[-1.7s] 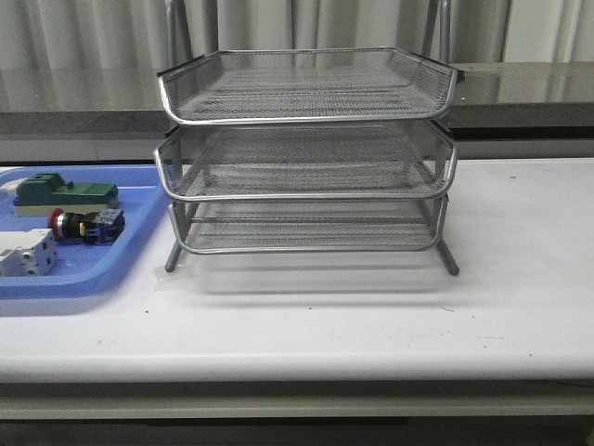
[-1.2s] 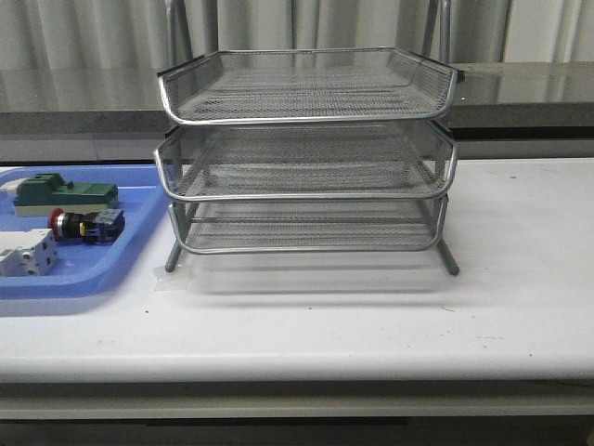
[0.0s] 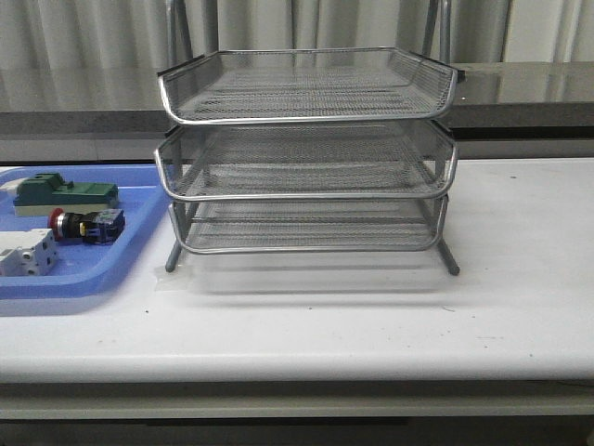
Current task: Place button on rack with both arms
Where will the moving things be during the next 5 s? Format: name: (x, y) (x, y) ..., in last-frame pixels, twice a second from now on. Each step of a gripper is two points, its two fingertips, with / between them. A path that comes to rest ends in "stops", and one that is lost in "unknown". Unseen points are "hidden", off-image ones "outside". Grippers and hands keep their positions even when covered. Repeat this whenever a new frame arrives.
silver mesh tray: (306, 162) (306, 162) (306, 162) (306, 162) (306, 162) (306, 162) (304, 164) (307, 191) (310, 200) stops
robot's right gripper: outside outside (555, 87)/outside (467, 148)/(497, 182) (425, 173)/(449, 206) (413, 172)/(431, 196) (414, 197)/(419, 205) (449, 254)/(456, 263) (465, 245)/(501, 286) (525, 257)/(572, 287) outside

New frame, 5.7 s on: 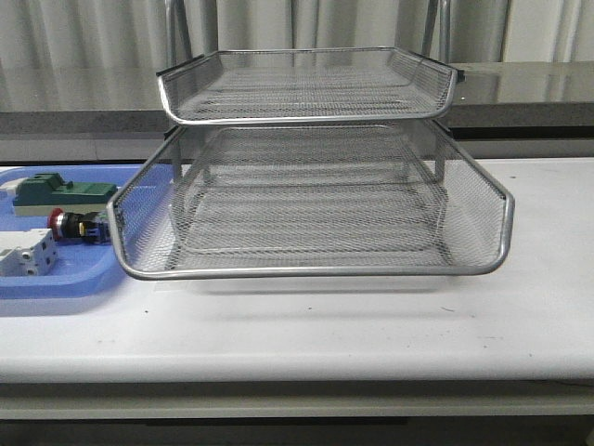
red push button switch: (86, 226) (86, 226) (86, 226) (86, 226) (86, 226) (86, 226) (86, 226) (86, 226) (86, 226) (84, 227) (81, 199)
robot's left gripper: outside outside outside outside outside outside (17, 92)/(55, 113) (89, 178)/(108, 201) (92, 218)/(106, 241) (93, 231)/(106, 253) (92, 231)/(99, 242)

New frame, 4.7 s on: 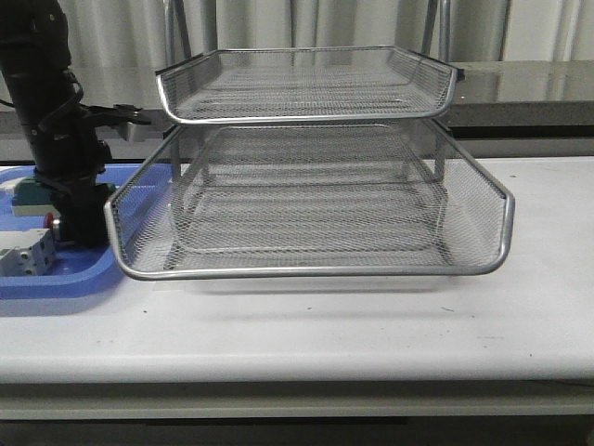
red push button switch: (83, 228) (80, 179) (36, 20) (110, 1) (277, 146) (300, 202) (290, 212) (282, 210) stops
robot's left gripper: (95, 235)/(102, 248) (93, 186)/(101, 196) (46, 21)/(57, 33) outside/(141, 1) (336, 151)/(343, 173) (348, 182)/(357, 220) (313, 102)/(332, 139) outside outside outside outside

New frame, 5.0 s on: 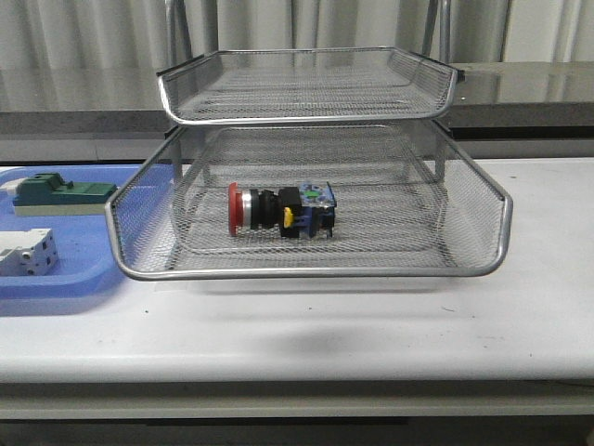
red push button switch: (282, 210) (282, 210) (282, 210) (282, 210) (282, 210) (282, 210) (283, 202) (289, 167) (290, 157) stops
silver mesh tray: (310, 201) (310, 201) (310, 201) (310, 201) (310, 201) (310, 201) (309, 195) (307, 168) (306, 160) stops
robot's right gripper: outside outside outside outside outside (458, 287)/(458, 287) (313, 355)/(313, 355) (301, 264)/(301, 264) (308, 225)/(308, 225) (426, 61)/(426, 61) outside

